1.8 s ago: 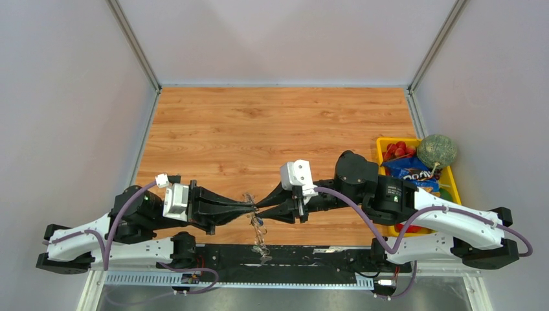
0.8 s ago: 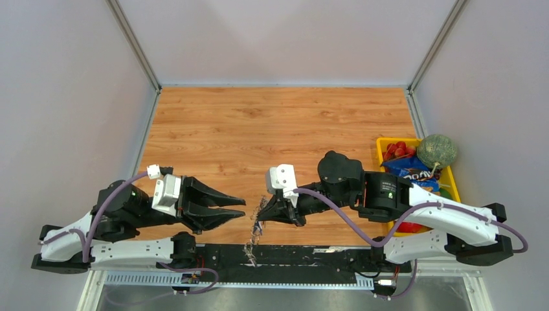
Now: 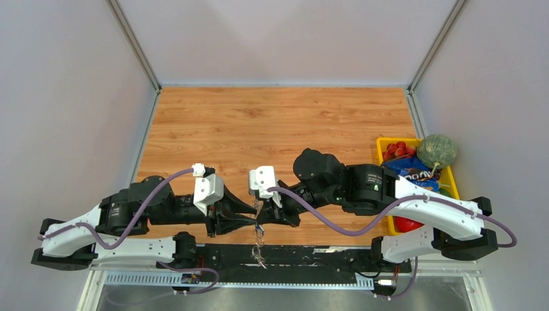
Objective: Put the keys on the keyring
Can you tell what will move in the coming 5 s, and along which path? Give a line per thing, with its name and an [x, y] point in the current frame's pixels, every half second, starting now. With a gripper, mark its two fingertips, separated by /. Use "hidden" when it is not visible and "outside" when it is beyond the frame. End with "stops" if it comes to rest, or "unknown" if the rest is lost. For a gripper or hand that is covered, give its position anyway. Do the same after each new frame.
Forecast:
large metal keyring: [259, 230] [255, 230] [251, 230] [252, 230] [257, 228] [261, 224] [262, 221] [256, 199] [253, 183] [253, 174] [253, 165]
key with green tag: [261, 262] [250, 260] [240, 258] [237, 255] [245, 256] [257, 255] [267, 254] [260, 229] [258, 210] [260, 198] [262, 187]
key with blue tag: [260, 232] [256, 231] [252, 230] [252, 229] [258, 227] [262, 223] [264, 220] [258, 195] hidden hidden hidden
key with black tag: hidden hidden [270, 227] [271, 228] [267, 224] [264, 220] [261, 219] [252, 196] [246, 183] [242, 179] [239, 173]
robot's left gripper: [257, 212]/[258, 221] [257, 216]/[257, 217] [257, 218]/[258, 219] [258, 218]/[258, 218] [260, 214]/[260, 214] [261, 212]/[261, 212] [261, 208]/[261, 208] [256, 181]/[256, 181] [244, 157]/[244, 157] [243, 146]/[243, 146] [245, 143]/[245, 143]
robot's right gripper: [257, 221]/[257, 221] [258, 221]/[258, 221] [258, 220]/[258, 220] [258, 222]/[258, 217] [271, 217]/[271, 206] [266, 215]/[266, 205] [264, 213]/[265, 199] [280, 200]/[287, 184] [277, 209]/[285, 190] [269, 197]/[281, 178] [265, 185]/[280, 168]

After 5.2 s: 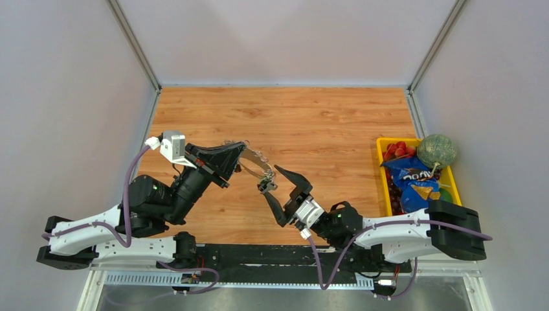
large metal keyring: [254, 163] [255, 163] [256, 160] [257, 164] [260, 179] [267, 193] [274, 206] [278, 212] [274, 212] stops
key with green tag: [265, 186] [265, 182] [267, 176] [270, 174] [267, 187] [265, 196] [265, 203] [264, 207] [258, 209] [251, 207] [252, 209]
key with blue tag: hidden hidden hidden hidden [250, 194] [256, 200] [256, 212] [252, 221] hidden hidden hidden
key with black tag: [238, 168] hidden hidden [257, 173] [272, 199] [286, 212] [285, 224] [284, 233] [297, 233] [290, 229] [290, 228]
robot's left gripper: [245, 143]/[245, 143] [246, 144]/[246, 144] [250, 145]/[250, 145] [244, 144]/[245, 144] [237, 139]/[248, 148] [231, 144]/[247, 159] [250, 176]/[259, 210] [266, 195]/[268, 228] [271, 213]/[271, 213] [264, 211]/[265, 211] [264, 212]/[265, 212]
robot's right gripper: [258, 184]/[274, 166] [251, 186]/[263, 171] [250, 175]/[252, 172] [267, 164]/[267, 164] [264, 183]/[264, 183] [269, 194]/[269, 194] [275, 201]/[275, 201] [274, 209]/[274, 209] [273, 211]/[273, 210] [287, 223]/[286, 196] [282, 216]/[281, 212]

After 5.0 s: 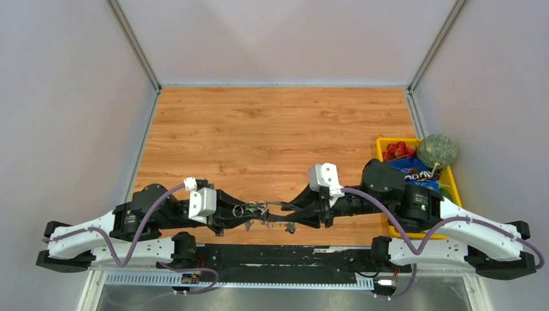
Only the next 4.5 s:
large metal keyring: [273, 213] [277, 214] [279, 210] [278, 196] [275, 182] [271, 172] [278, 173] stops
key with green tag: [251, 209] [255, 220] [254, 213] [256, 192] [254, 174] [251, 161] [257, 160] [258, 160] [258, 161] hidden
key with blue tag: hidden [258, 228] [259, 221] hidden hidden [250, 180] [254, 180] [255, 180] [255, 180] hidden
key with black tag: [290, 228] [291, 230] [290, 231] [287, 224] [284, 206] [266, 202] [282, 196] stops
robot's left gripper: [264, 211]/[265, 212] [262, 205]/[263, 219] [244, 192]/[247, 213] [239, 187]/[244, 207] [243, 188]/[248, 208] [248, 189]/[254, 211] [249, 188]/[256, 211] [258, 188]/[267, 211] [252, 170]/[271, 193] [259, 163]/[282, 182]
robot's right gripper: [282, 218]/[282, 211] [281, 212]/[281, 212] [280, 205]/[280, 205] [273, 190]/[273, 190] [273, 168]/[273, 168] [267, 159]/[267, 159] [282, 163]/[284, 163] [289, 157]/[302, 159] [313, 137]/[334, 140] [334, 132]/[359, 135]

